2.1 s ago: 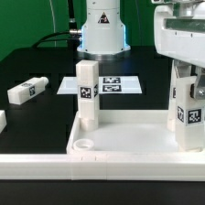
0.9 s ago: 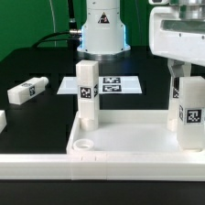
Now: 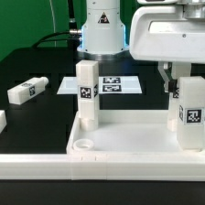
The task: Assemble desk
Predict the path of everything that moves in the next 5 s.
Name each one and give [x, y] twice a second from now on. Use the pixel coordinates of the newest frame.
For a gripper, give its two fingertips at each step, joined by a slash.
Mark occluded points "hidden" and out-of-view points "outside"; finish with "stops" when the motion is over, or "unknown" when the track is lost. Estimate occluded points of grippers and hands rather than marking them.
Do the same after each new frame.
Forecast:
gripper: [177, 91]/outside [174, 93]/outside [185, 93]/outside [185, 93]/outside [186, 93]/outside [189, 93]/[203, 98] [186, 92]/[203, 99] [175, 90]/outside [173, 92]/outside [178, 93]/outside [177, 93]/outside

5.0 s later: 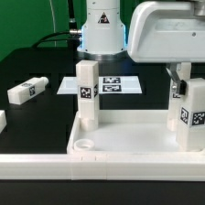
white desk top: [137, 136] [137, 136] [137, 136] [137, 136] [137, 136] [137, 136] [137, 136] [137, 135] [136, 134] [135, 133] [131, 131]
white desk leg: [88, 92] [88, 92] [88, 92] [88, 92] [88, 92] [88, 92] [88, 92] [88, 91] [89, 90] [89, 88] [91, 83]
white desk leg: [195, 116] [194, 116] [193, 116] [193, 116] [193, 116] [194, 117] [194, 117] [194, 117] [193, 116] [192, 116] [185, 116]
gripper: [177, 93]/outside [188, 93]/outside [186, 92]/outside [186, 91]/[203, 96] [189, 90]/[200, 96] [179, 88]/outside [173, 89]/outside [173, 91]/outside [174, 93]/outside [185, 93]/outside [179, 92]/[201, 95]

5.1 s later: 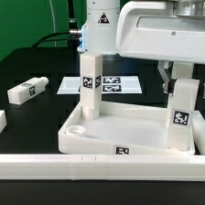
white desk top: [129, 130] [124, 129] [130, 132] stops
white desk leg: [91, 82] [92, 83] [76, 92] stops
white desk leg: [179, 92] [176, 93] [163, 86] stops
white desk leg: [182, 116] [168, 116] [184, 108] stops
gripper: [176, 92]/[197, 95] [158, 90]/[181, 96] [144, 75]/[188, 83] [96, 58]/[137, 64] [88, 62]/[129, 67] [24, 69]/[61, 74] [9, 73]/[44, 78] outside/[17, 84] outside/[11, 87] outside/[16, 89] [3, 85]/[25, 90]

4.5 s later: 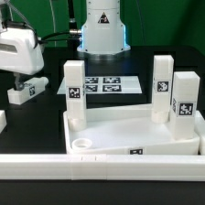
white desk leg: [28, 90] [28, 90] [28, 90] [28, 90] [28, 90] [27, 89] [26, 87] [33, 78] [28, 83] [22, 91] [26, 76]
gripper: outside/[16, 89] [3, 85]/[25, 90] [5, 85]/[26, 89] [2, 87]/[23, 92] [6, 94]/[27, 99] [13, 96]/[23, 98] [10, 93]/[20, 95] [16, 80]/[27, 82] [12, 81]/[23, 83] [7, 83]/[19, 86] [9, 61]/[23, 62]

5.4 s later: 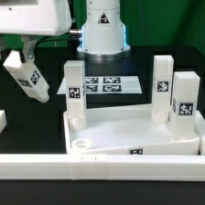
white desk top: [130, 132] [130, 132] [130, 132] [130, 132] [130, 132] [130, 132] [130, 132] [130, 132] [130, 132] [130, 132] [125, 132]
white desk leg: [184, 108] [184, 108] [184, 108] [184, 108] [184, 108] [184, 108] [184, 108] [184, 108] [184, 108] [184, 108] [178, 109]
white desk leg: [27, 76] [29, 74] [41, 84] [45, 87] [56, 90] [70, 92] [84, 98] [83, 102] [81, 105] [82, 109] [76, 110]
gripper: [11, 60]/[25, 61] [14, 53]/[31, 54] [29, 51]/[48, 52] [33, 55]/[53, 56] [57, 56]/[79, 57] [62, 60]/[84, 60] [83, 68]/[105, 68] [74, 69]/[95, 69] [72, 72]/[94, 72] [73, 78]/[95, 79] [70, 77]/[90, 78]

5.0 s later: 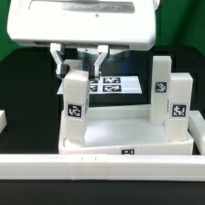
white desk top: [125, 132] [124, 132] [123, 132] [123, 132] [123, 132] [123, 132] [123, 132] [128, 131] [131, 132] stops
white desk leg: [73, 91] [72, 91] [72, 91] [72, 91] [72, 91] [72, 91] [72, 91] [74, 92] [77, 92] [78, 93] hidden
white desk leg: [161, 87] [160, 87] [160, 87] [160, 87] [160, 87] [160, 87] [160, 87] [161, 86] [164, 86] stops
white desk leg: [178, 109] [177, 109] [177, 109] [177, 109] [177, 109] [177, 109] [177, 109] [182, 107] [186, 108] stops
white desk leg: [76, 110] [75, 109] [75, 109] [75, 109] [75, 109] [75, 109] [75, 109] [77, 109] [80, 111] [81, 112] [82, 112]
gripper: [70, 77]/[90, 78] [65, 77]/[90, 79] [53, 79]/[99, 82] [50, 65]/[97, 66] [54, 72]/[100, 72] [53, 82]/[99, 81] [53, 88]/[99, 87] [65, 88]/[86, 88] [67, 90]/[86, 91] [71, 89]/[84, 93] [77, 88]/[81, 94]

